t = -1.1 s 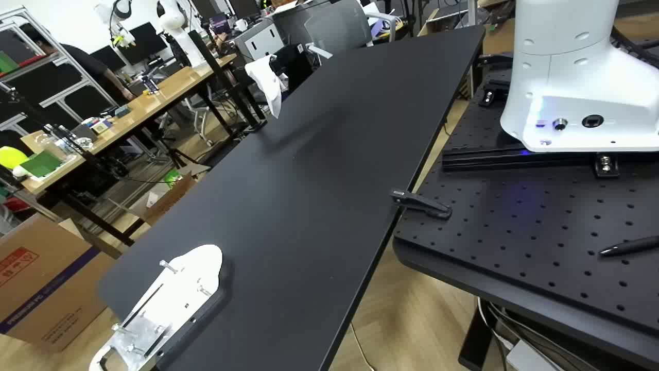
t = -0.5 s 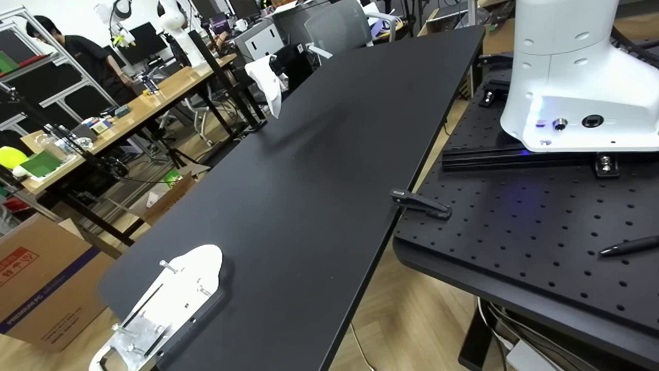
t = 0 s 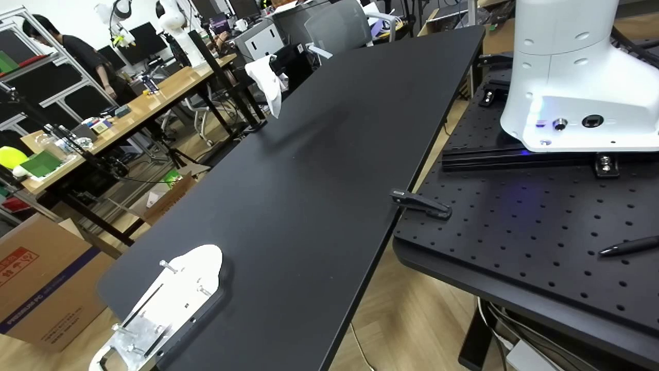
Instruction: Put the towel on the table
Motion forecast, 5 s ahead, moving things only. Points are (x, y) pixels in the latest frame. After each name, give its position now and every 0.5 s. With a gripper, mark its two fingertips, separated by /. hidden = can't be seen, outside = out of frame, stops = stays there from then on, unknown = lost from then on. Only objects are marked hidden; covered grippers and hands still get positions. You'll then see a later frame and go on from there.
black robot gripper: outside outside outside outside (264, 36)/(288, 17) (253, 52)/(276, 35) (255, 61)/(269, 50) (259, 63)/(264, 59) (255, 59)/(258, 57) (251, 59)/(254, 56) (248, 62)/(252, 59)

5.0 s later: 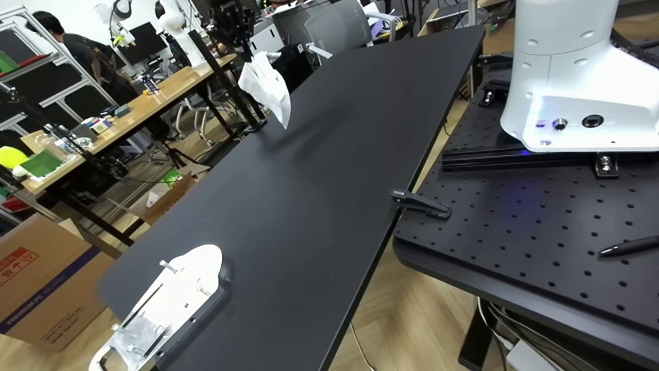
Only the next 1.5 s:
white towel: (267, 88) (299, 118) (312, 135) (314, 141)
black robot gripper: (248, 62)/(252, 59) (273, 89)/(277, 86) (289, 110)/(294, 106) (290, 117)/(300, 110)

